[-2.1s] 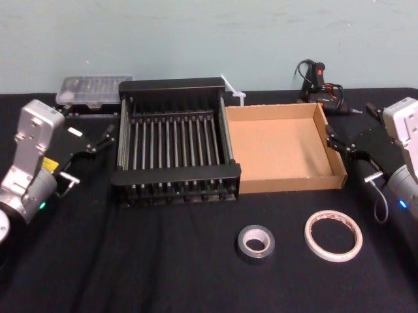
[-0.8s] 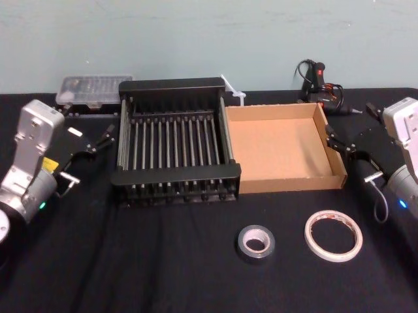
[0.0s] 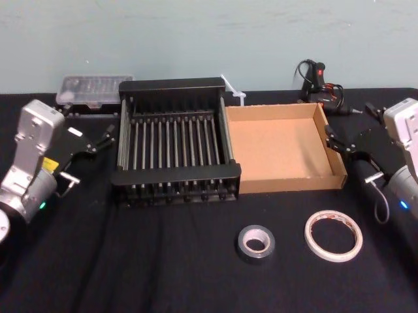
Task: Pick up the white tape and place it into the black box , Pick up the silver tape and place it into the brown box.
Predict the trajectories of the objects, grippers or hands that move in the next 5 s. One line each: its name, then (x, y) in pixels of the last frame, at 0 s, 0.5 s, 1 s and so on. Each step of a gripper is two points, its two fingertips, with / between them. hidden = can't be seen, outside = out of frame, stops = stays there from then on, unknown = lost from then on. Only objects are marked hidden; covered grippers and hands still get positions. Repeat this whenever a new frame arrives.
robot's right gripper: (333, 127)/(371, 108) (341, 135)/(380, 115) (359, 167)/(398, 147) (358, 204)/(395, 185) (346, 219)/(380, 201) (338, 224)/(371, 207) (336, 225)/(369, 209) (336, 225)/(369, 209) (336, 226)/(368, 210) (336, 226)/(368, 210) (338, 224)/(364, 211)

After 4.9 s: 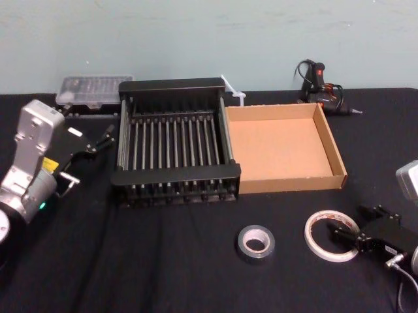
white tape roll: (334, 236) (334, 236) (333, 235) (332, 234) (330, 218) (318, 185) (292, 162) (266, 143) (241, 134) (220, 129) (209, 132)
robot's right gripper: (337, 225)/(366, 211) (345, 221)/(358, 214) (351, 220)/(355, 218) (351, 220)/(354, 218) (349, 204)/(353, 202) (335, 169)/(339, 168) (310, 145)/(314, 143) (282, 127)/(285, 125) (257, 117)/(261, 114) (233, 112)/(236, 109) (223, 110)/(227, 107)

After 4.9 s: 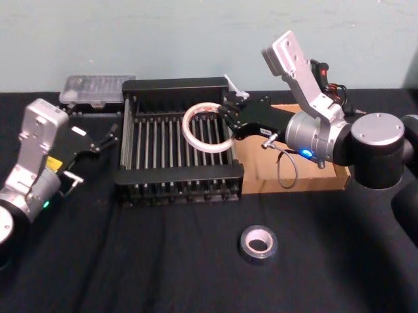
white tape roll: (209, 128) (209, 147) (208, 153) stops
robot's right gripper: (223, 110)/(226, 107) (222, 110)/(228, 106) (214, 115)/(233, 101) (211, 119)/(239, 97) (234, 123)/(263, 101) (267, 167)/(294, 141) (273, 214)/(298, 186) (267, 231)/(291, 203) (259, 233)/(282, 207) (255, 235)/(278, 209) (255, 237)/(278, 211)

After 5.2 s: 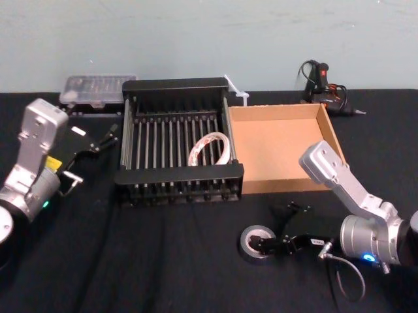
silver tape roll: (259, 244) (259, 244) (259, 244) (260, 242) (262, 239) (265, 228) (276, 194) (287, 164) (290, 154) (291, 150) (288, 157)
robot's right gripper: (255, 238)/(278, 212) (254, 240)/(278, 214) (255, 239)/(278, 214) (260, 234)/(273, 219) (265, 229)/(270, 224) (266, 224)/(271, 219) (280, 184)/(285, 180) (296, 154)/(302, 151) (301, 144)/(307, 142) (302, 142)/(309, 140) (296, 144)/(311, 138)

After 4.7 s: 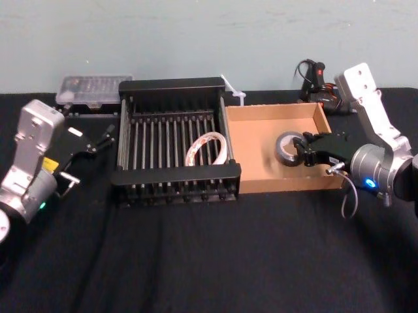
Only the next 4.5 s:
silver tape roll: (291, 149) (286, 162) stops
robot's right gripper: (302, 142)/(308, 140) (293, 146)/(314, 137) (288, 149)/(320, 134) (305, 129)/(341, 111) (327, 141)/(367, 125) stops

